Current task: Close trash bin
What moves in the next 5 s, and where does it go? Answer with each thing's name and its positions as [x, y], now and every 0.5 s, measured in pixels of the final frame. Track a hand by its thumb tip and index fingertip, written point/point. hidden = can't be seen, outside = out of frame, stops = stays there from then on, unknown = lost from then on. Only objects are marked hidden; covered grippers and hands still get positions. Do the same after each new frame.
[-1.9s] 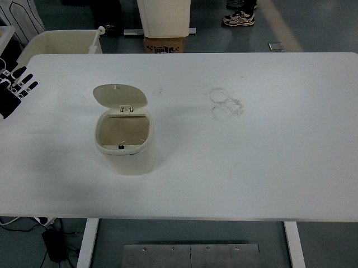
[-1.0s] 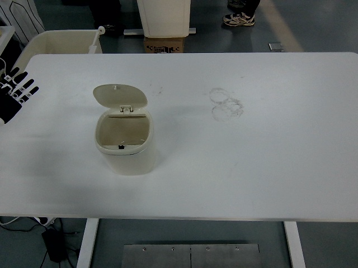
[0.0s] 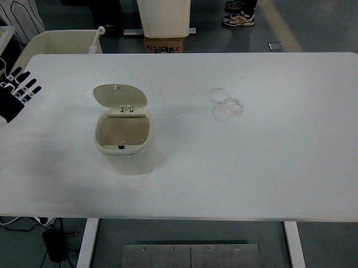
black and white robot hand: [30, 72]/[41, 87] [30, 73]/[41, 88] [36, 81]/[45, 96] [36, 68]/[43, 84] [68, 48]/[68, 58] [87, 68]/[92, 53] [95, 79]/[99, 62] [99, 89]/[101, 70] [104, 97]/[105, 75] [119, 104]/[121, 80] [117, 117]/[122, 90]

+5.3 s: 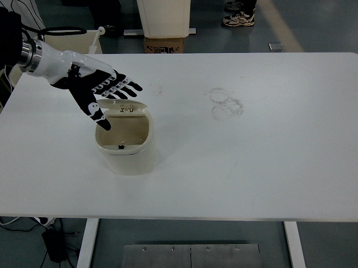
cream trash bin lid: [120, 104] [121, 114] [122, 122] [123, 126] stops
black and white robot hand: [109, 130]/[116, 99] [104, 142]/[115, 114] [102, 153]/[113, 125] [109, 160]/[120, 131] [111, 164]/[122, 136] [111, 165]/[123, 138] [111, 166]/[122, 139] [110, 163]/[121, 137] [112, 137]/[120, 111] [116, 103]/[122, 79] outside

